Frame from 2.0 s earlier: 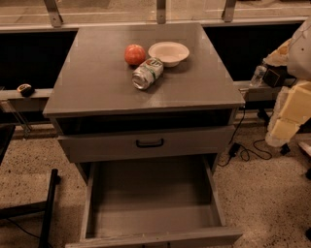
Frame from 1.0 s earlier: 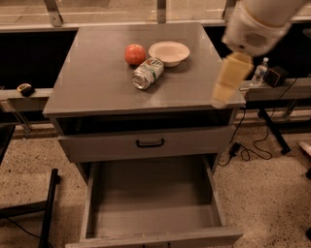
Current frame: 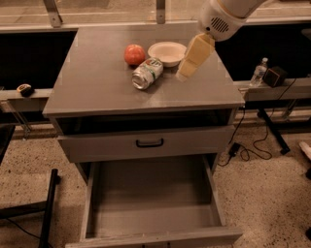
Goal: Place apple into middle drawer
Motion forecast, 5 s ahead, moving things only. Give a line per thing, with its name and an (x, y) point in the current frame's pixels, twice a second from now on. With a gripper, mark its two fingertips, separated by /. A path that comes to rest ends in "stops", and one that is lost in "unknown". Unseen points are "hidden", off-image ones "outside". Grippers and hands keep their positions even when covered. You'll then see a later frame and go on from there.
red apple: (135, 55) (135, 55) (135, 55) (135, 55) (133, 56) (132, 58) (128, 55) (132, 37) (153, 7) hidden (188, 10)
robot gripper with yellow fingers: (180, 79)/(189, 52) (165, 63)/(173, 41) (149, 56)/(157, 37) (132, 63)/(142, 43) (125, 66)/(135, 47) (122, 67)/(133, 48) (118, 64)/(129, 46) (123, 47)/(134, 28) (142, 18)/(154, 0) (164, 9)/(176, 0) (174, 24)/(187, 3)

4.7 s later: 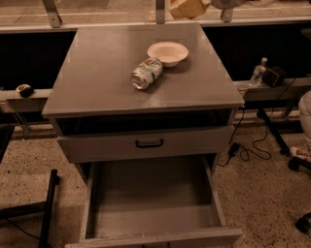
red apple: (185, 0) (190, 15) (191, 39) (190, 67) (188, 93) (192, 129) (193, 143) (189, 153) (179, 182) (170, 204) (164, 208)
robot gripper with yellow fingers: (172, 14)/(184, 0) (175, 30)/(188, 4) (176, 54)/(189, 24) (176, 81)/(187, 51) (175, 108)/(183, 77) (182, 145)/(183, 115) (184, 159)/(183, 129) (181, 168)/(180, 140) (172, 196)/(171, 170) (164, 217)/(163, 193) (158, 220)/(157, 196)

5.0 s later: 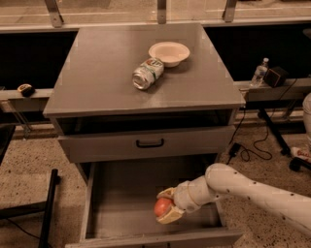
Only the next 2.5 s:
red apple: (164, 208) (162, 212) (160, 216) (158, 215) (155, 213) (153, 213)
robot gripper with yellow fingers: (158, 220)/(157, 196) (156, 224)/(156, 201) (153, 228)/(155, 205) (153, 232)/(157, 202) (153, 237)/(158, 198) (153, 240)/(159, 196)

